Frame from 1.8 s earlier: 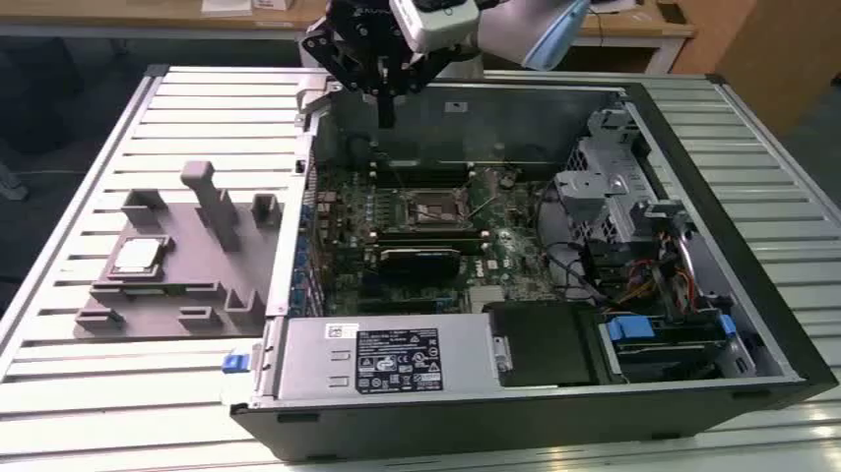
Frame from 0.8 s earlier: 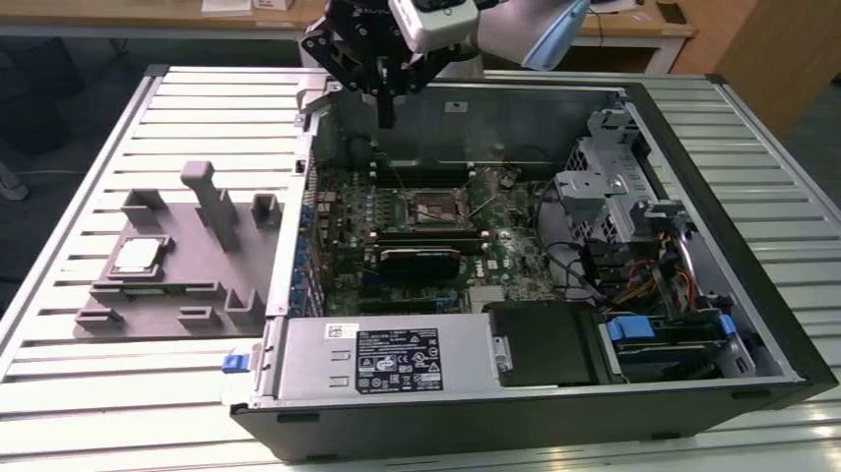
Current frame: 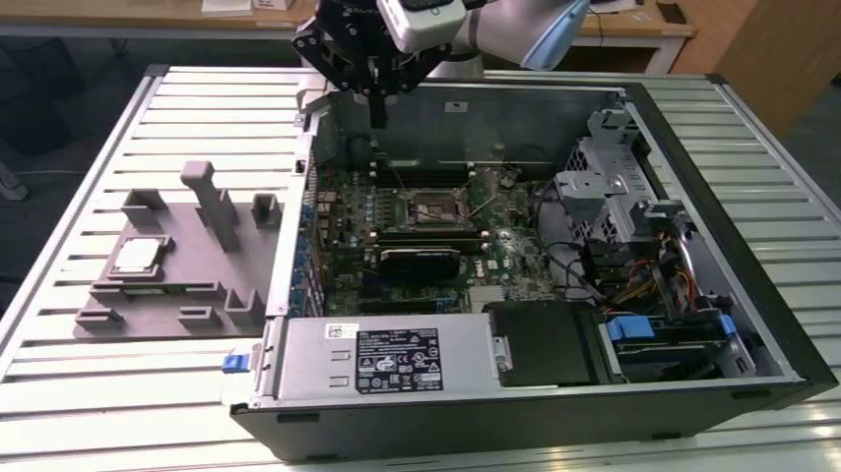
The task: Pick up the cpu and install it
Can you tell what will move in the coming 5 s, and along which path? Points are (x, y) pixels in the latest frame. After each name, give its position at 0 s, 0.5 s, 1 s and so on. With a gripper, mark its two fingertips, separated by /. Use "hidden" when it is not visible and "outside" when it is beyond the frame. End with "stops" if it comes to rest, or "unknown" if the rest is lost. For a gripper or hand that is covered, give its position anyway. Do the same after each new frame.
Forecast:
gripper: (381, 123)/(380, 123) (373, 123)/(372, 123) (363, 123)/(362, 123) (355, 123)/(354, 123) (345, 125)/(345, 125) (333, 126)/(332, 126) (320, 127)/(320, 127) (307, 128)/(307, 128) (295, 129)/(294, 129) (282, 129)/(282, 129) (271, 130)/(271, 130)

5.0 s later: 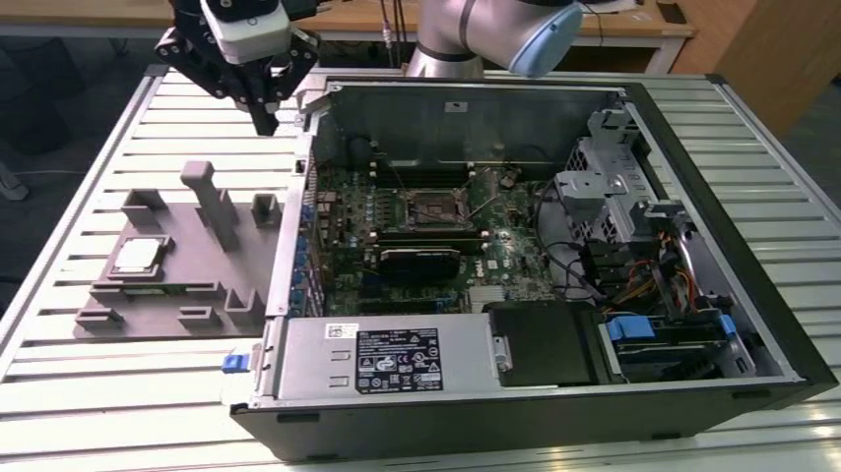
gripper: (271, 130)/(271, 130) (262, 130)/(262, 130) (256, 130)/(255, 130) (248, 131)/(247, 131) (239, 131)/(238, 131) (235, 131)/(235, 131) (233, 132)/(232, 131) (228, 132)/(228, 132) (222, 133)/(221, 133) (215, 134)/(214, 134) (211, 135)/(211, 135)

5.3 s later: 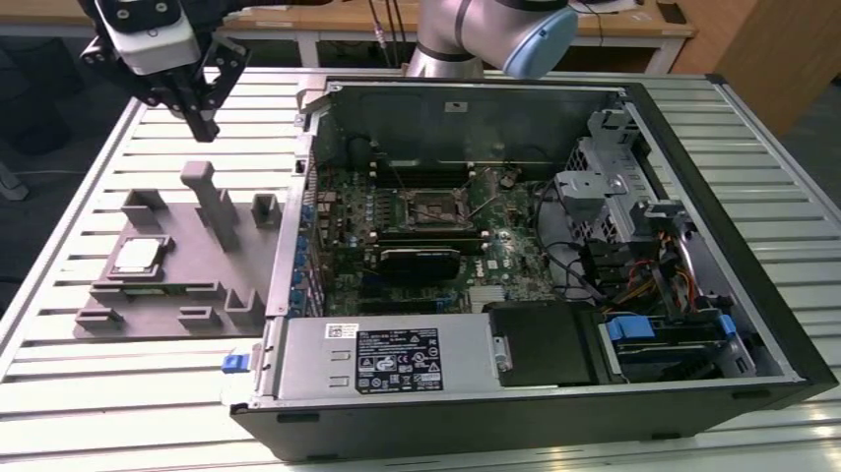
gripper: (210, 136)/(210, 136) (209, 137)/(209, 137) (208, 139)/(207, 139) (202, 143)/(201, 143) (196, 148)/(196, 148) (192, 153)/(192, 153) (186, 159)/(186, 159) (175, 162)/(175, 162) (161, 166)/(160, 166) (148, 170)/(148, 170) (137, 172)/(137, 172)

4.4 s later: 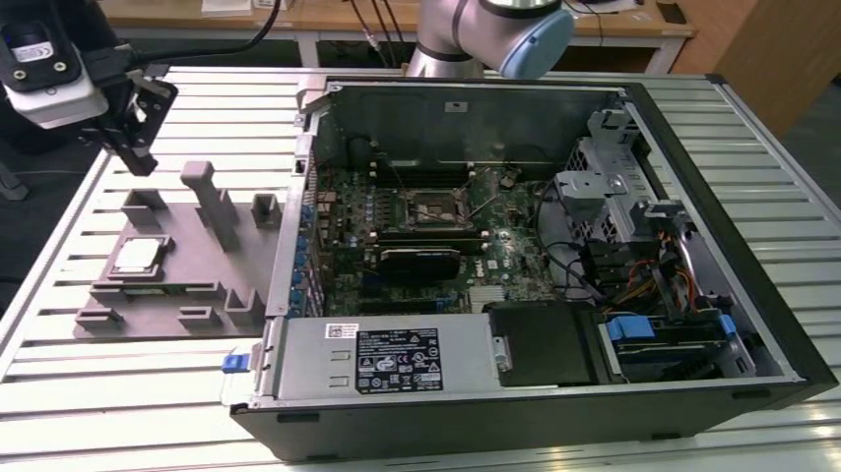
gripper: (151, 169)/(150, 169) (139, 172)/(138, 172) (135, 172)/(134, 172) (135, 171)/(134, 171) (135, 171)/(134, 171) (135, 171)/(134, 171) (134, 172)/(134, 172) (134, 176)/(134, 176) (133, 182)/(132, 182) (129, 188)/(129, 188) (125, 195)/(124, 195)

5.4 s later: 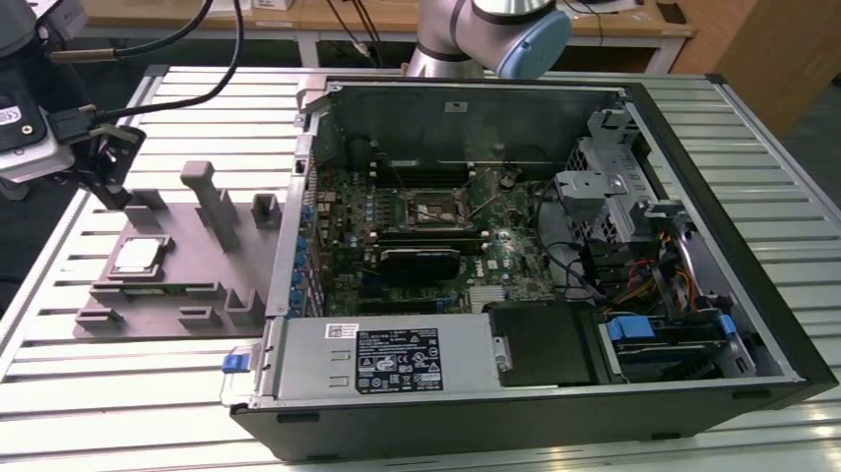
gripper: (123, 201)/(123, 201) (119, 209)/(119, 209) (117, 215)/(117, 215) (118, 222)/(117, 222) (120, 228)/(119, 228) (119, 232)/(118, 232) (122, 236)/(121, 236) (124, 239)/(123, 239) (126, 242)/(125, 242) (129, 244)/(128, 244) (130, 248)/(130, 248)

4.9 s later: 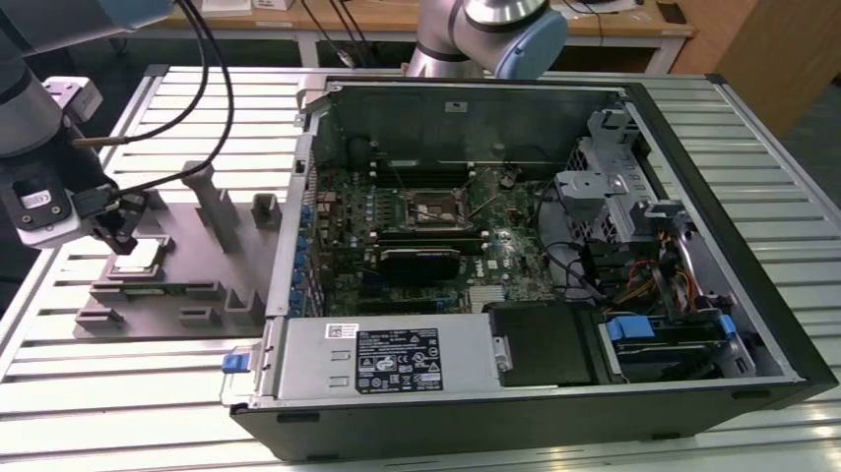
gripper: (130, 247)/(129, 247) (132, 249)/(131, 249) (135, 250)/(135, 250) (138, 250)/(137, 250) (138, 250)/(137, 250) (144, 251)/(131, 250) (151, 250)/(123, 250) (156, 250)/(116, 249) stops

